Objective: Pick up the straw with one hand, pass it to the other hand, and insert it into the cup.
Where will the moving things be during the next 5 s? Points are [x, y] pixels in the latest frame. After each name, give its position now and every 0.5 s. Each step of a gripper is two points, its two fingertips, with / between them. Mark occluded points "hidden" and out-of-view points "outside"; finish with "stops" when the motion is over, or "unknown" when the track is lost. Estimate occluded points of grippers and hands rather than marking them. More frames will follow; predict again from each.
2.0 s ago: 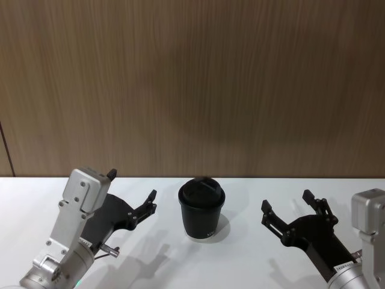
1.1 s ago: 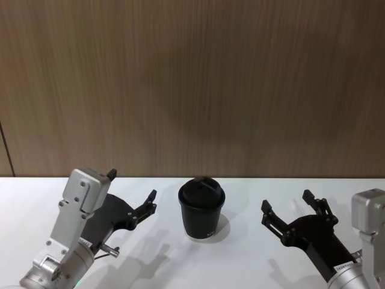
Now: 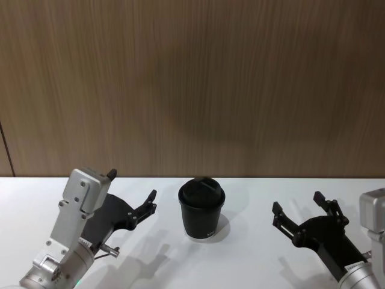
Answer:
robot's right gripper: [278, 205]/[318, 194] [291, 216]/[330, 204] [294, 230]/[333, 220] [297, 242]/[335, 233] [300, 253]/[338, 243] [303, 260]/[340, 252] [303, 260]/[340, 253] [306, 260]/[342, 253] [306, 261]/[342, 254] stops

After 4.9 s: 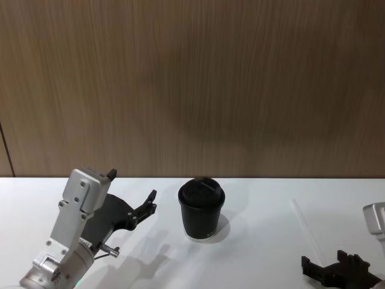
white straw: [311, 237] [311, 237] [308, 237] [308, 233] [311, 226] [319, 210] [328, 183] [321, 170] [315, 157] [300, 154] [282, 155]
robot's right gripper: [305, 261]/[340, 254] [312, 259]/[332, 255] [321, 259]/[325, 258] [323, 259]/[324, 259] [324, 255]/[326, 255] [336, 235]/[337, 235] [354, 208]/[355, 208] [360, 193]/[361, 193] [348, 188]/[349, 187] [322, 190]/[323, 189] [307, 190]/[308, 189]

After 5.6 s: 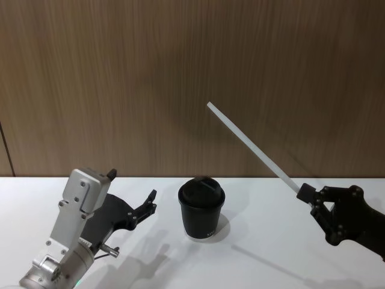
robot's left gripper: [115, 171]/[153, 191] [120, 166]/[158, 188] [132, 161]/[167, 184] [153, 156]/[183, 179] [179, 153]/[206, 178] [196, 152]/[223, 177] [211, 152]/[240, 178] [228, 155]/[257, 181] [241, 160]/[270, 185] [247, 158]/[277, 181] [246, 156]/[274, 169]

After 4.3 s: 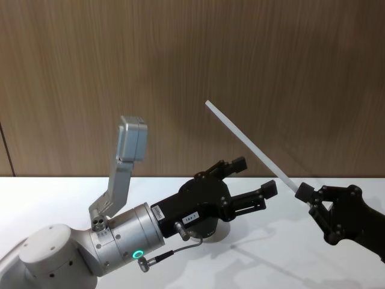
white straw: [259, 154] [259, 154] [259, 154] [259, 154] [259, 154] [259, 154] [259, 154] [259, 155] [259, 155] [259, 155] [250, 151]
robot's left gripper: [246, 160]/[275, 184] [247, 157]/[275, 174] [247, 155]/[274, 165] [248, 155]/[274, 163] [249, 150]/[276, 158] [252, 146]/[279, 154] [258, 146]/[275, 151] [262, 149]/[266, 150] [263, 150]/[264, 150] stops
robot's right gripper: [300, 188]/[301, 187] [300, 188]/[301, 187] [300, 188]/[301, 187] [300, 188]/[301, 187] [300, 188]/[301, 187] [300, 188]/[301, 187] [300, 188]/[301, 187] [300, 188]/[301, 187] [300, 188]/[300, 187] [298, 189]/[300, 185] [291, 195]/[302, 176]

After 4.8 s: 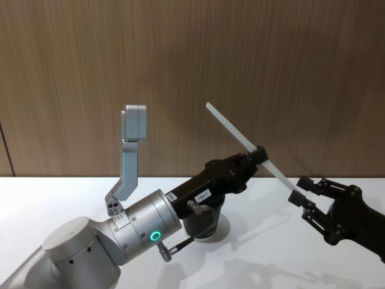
white straw: [258, 155] [239, 145] [220, 135] [205, 132] [192, 135] [183, 138] [181, 139] [179, 141] [180, 144] stops
robot's left gripper: [262, 150]/[263, 150] [255, 145]/[256, 145] [228, 131]/[229, 132] [206, 126]/[207, 127] [195, 133]/[196, 134] [186, 138]/[188, 139] [184, 139]/[186, 140] [182, 141]/[183, 142] [184, 144]/[185, 145] stops
robot's right gripper: [293, 192]/[301, 180] [287, 201]/[305, 171] [286, 205]/[308, 168] stops

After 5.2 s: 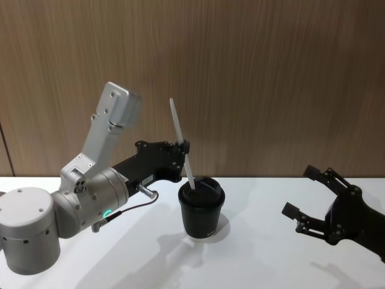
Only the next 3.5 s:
white straw: [182, 144] [185, 147] [187, 150] [188, 152] [187, 160] [188, 179] [189, 189] [189, 190]
robot's left gripper: [185, 143]/[187, 144] [188, 147]/[189, 147] [190, 149]/[192, 150] [190, 150]/[192, 151] [190, 153]/[191, 154] [186, 152]/[199, 160] [179, 148]/[208, 166] [176, 147]/[210, 167]

